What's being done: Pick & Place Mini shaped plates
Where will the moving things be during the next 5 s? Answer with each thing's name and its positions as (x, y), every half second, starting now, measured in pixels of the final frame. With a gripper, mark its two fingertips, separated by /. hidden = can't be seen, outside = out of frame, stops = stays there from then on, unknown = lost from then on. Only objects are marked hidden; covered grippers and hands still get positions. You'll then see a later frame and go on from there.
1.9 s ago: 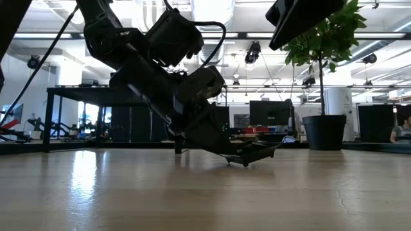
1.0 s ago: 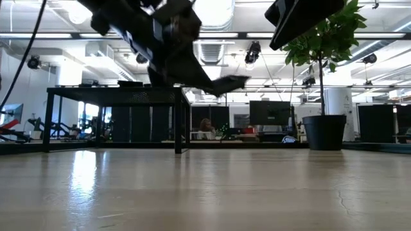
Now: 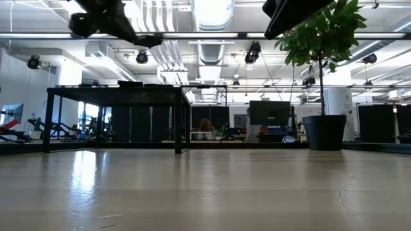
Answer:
black shallow mini plate: (149, 42) (124, 52) (122, 68) (127, 74) (129, 78) (130, 81) stops
robot's left gripper: (140, 42)/(140, 42) (115, 50)/(115, 50) (113, 65)/(113, 65) (118, 72)/(118, 72) (122, 76)/(122, 76) (120, 79)/(124, 78) (120, 72)/(124, 71) (122, 62)/(126, 62) (130, 51)/(132, 51) (138, 19)/(138, 18) (147, 11)/(147, 9)
robot's right gripper: (272, 34)/(269, 37) (271, 33)/(268, 36) (271, 33)/(268, 35) (271, 33)/(268, 35) (272, 32)/(269, 35) (272, 32)/(269, 35) (272, 32)/(269, 35) (278, 30)/(274, 32) (354, 20)/(350, 25) outside outside

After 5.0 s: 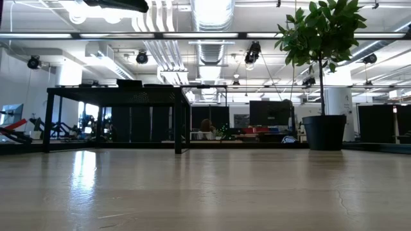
black heart-shaped mini plate: hidden hidden hidden hidden hidden (370, 65) (251, 55) (220, 49) (212, 45) (203, 40) (202, 36)
robot's left gripper: (147, 11)/(147, 9) (147, 12)/(147, 10) (147, 12)/(147, 10) (147, 12)/(146, 10) (147, 13)/(146, 11) (145, 12)/(144, 10) (148, 5)/(146, 1) (163, 14)/(163, 12) (182, 18)/(184, 15) (188, 28)/(192, 25) (195, 31)/(195, 31)
robot's right gripper: outside outside outside outside outside (368, 50)/(368, 50) (248, 42)/(248, 42) (216, 29)/(216, 29) (214, 26)/(214, 26) stops

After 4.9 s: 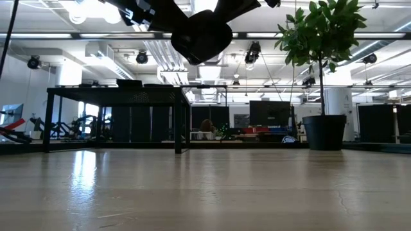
black heart-shaped mini plate: (202, 37) (202, 32) (192, 26) (161, 33) (130, 41) (116, 51) (117, 63) (119, 74) (120, 79) stops
robot's left gripper: (195, 32)/(196, 32) (196, 29)/(196, 29) (190, 24)/(190, 24) (148, 15)/(148, 15) (127, 31)/(127, 31) (110, 46)/(110, 46) (97, 56)/(97, 56) (104, 70)/(104, 70) (104, 76)/(104, 76) (106, 80)/(106, 80) (107, 81)/(107, 81)
robot's right gripper: (214, 26)/(214, 26) (212, 23)/(213, 23) outside outside outside outside outside outside outside outside outside

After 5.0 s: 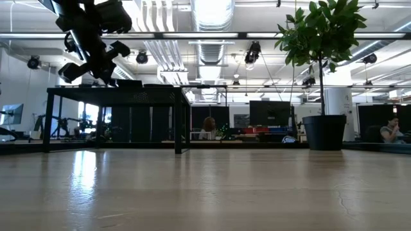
robot's left gripper: (107, 81)/(107, 81) (109, 79)/(111, 78) (108, 79)/(110, 78) (108, 79)/(111, 78) (106, 79)/(110, 77) (102, 78)/(106, 77) (104, 86)/(108, 85) (102, 82)/(105, 80) (102, 82)/(105, 80) (101, 81)/(105, 79) (117, 70)/(120, 70)

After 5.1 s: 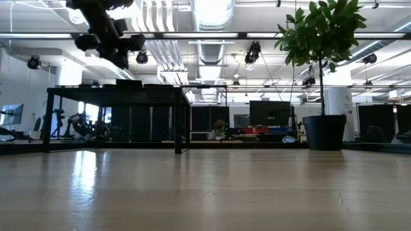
robot's left gripper: (123, 67)/(126, 67) (125, 84)/(129, 84) (123, 85)/(126, 85) (124, 89)/(128, 89) (126, 84)/(130, 84) (126, 81)/(128, 82) (121, 85)/(124, 86) (121, 85)/(124, 86) (122, 86)/(123, 86) (126, 78)/(126, 78) (124, 77)/(124, 77)

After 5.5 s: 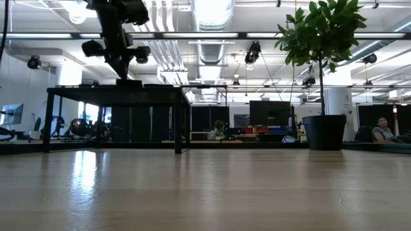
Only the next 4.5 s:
black heart-shaped mini plate: (115, 85) (115, 85) (115, 85) (115, 85) (115, 85) (120, 85) (120, 85) (120, 85) (121, 83) (126, 84)
robot's left gripper: (124, 77)/(125, 77) (116, 72)/(120, 73) (96, 78)/(99, 79) (91, 86)/(94, 88) (91, 83)/(94, 85) (107, 82)/(110, 84) (104, 79)/(106, 81) (106, 84)/(108, 86) (110, 89)/(112, 90) (116, 90)/(119, 90)

